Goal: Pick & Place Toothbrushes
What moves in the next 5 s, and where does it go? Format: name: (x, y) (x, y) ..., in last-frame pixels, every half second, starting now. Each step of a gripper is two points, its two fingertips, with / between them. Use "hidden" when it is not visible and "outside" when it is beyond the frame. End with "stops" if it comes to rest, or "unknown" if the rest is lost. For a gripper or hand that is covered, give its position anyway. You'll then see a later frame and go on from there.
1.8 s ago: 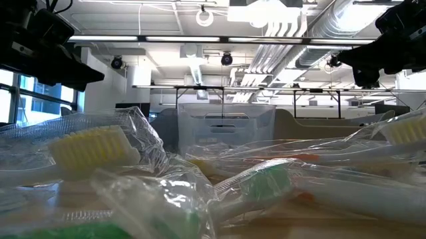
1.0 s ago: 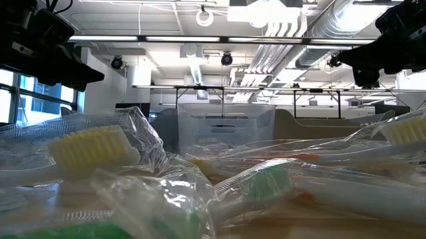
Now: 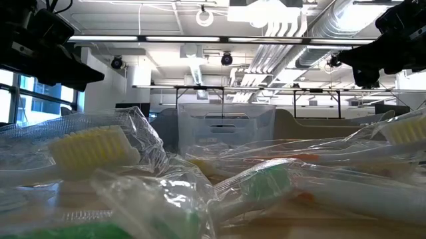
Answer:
robot's right gripper: (339, 57)/(339, 58) (339, 57)/(339, 58) (339, 57)/(339, 57) (339, 57)/(339, 58) (339, 57)/(339, 58) (339, 57)/(339, 58) (339, 57)/(338, 58) (339, 57)/(339, 58) (339, 57)/(339, 57) (339, 57)/(339, 57) (335, 46)/(335, 46)

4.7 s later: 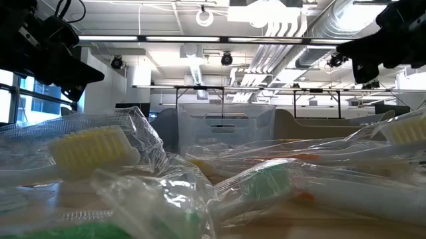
yellow-bristled wrapped toothbrush: (346, 149) (346, 149) (346, 149) (346, 149) (346, 149) (346, 149) (346, 149) (346, 149) (346, 149) (346, 149) (335, 149)
robot's right gripper: (338, 48)/(338, 48) (331, 43)/(331, 43) (323, 39)/(323, 39) (319, 28)/(318, 29) (337, 67)/(337, 67) (356, 73)/(355, 73) (367, 96)/(366, 96) (364, 109)/(357, 111) (374, 112)/(360, 116) (371, 133)/(358, 135) (375, 144)/(361, 144)

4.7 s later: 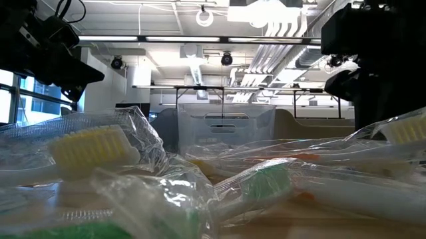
blue wrapped toothbrush: (326, 166) (323, 159) (319, 152) (316, 145) (291, 50) (283, 22) (302, 44) (319, 74) (324, 93) (332, 108) (337, 124)
yellow-bristled wrapped toothbrush: (346, 149) (328, 150) (311, 150) (293, 151) (293, 169) (293, 172) stops
robot's right gripper: (375, 140)/(361, 141) (385, 173)/(369, 171) (390, 185)/(379, 183) (378, 147)/(376, 148) (351, 64)/(349, 65) (316, 22)/(315, 23) (338, 53)/(337, 53) (346, 69)/(345, 69) (351, 84)/(351, 84) (353, 107)/(353, 107) (352, 125)/(352, 125)

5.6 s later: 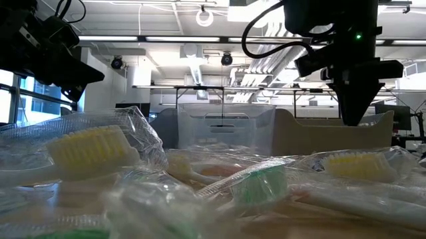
robot's right gripper: (353, 126)/(349, 124) (334, 99)/(332, 98) (339, 92)/(339, 93) (355, 85)/(355, 85) (391, 80)/(391, 81) outside outside outside outside outside outside

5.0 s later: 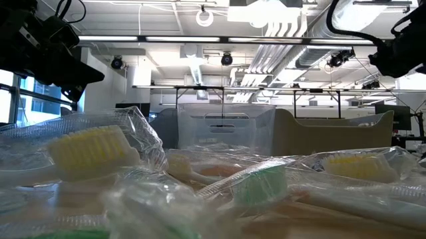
green and white wrapped toothbrush: hidden hidden hidden hidden hidden hidden hidden (392, 96) (337, 66) (256, 51) (216, 52)
robot's left gripper: (100, 82)/(100, 82) (100, 82)/(100, 82) (100, 83)/(100, 83) (100, 83)/(100, 83) (100, 83)/(100, 83) (100, 83)/(100, 83) (101, 80)/(101, 80) (102, 76)/(102, 76) (106, 59)/(106, 59) (114, 54)/(114, 54) (115, 33)/(115, 33)
robot's right gripper: outside outside outside outside outside outside outside outside (313, 66)/(314, 66) (250, 46)/(250, 47) (213, 41)/(214, 41)

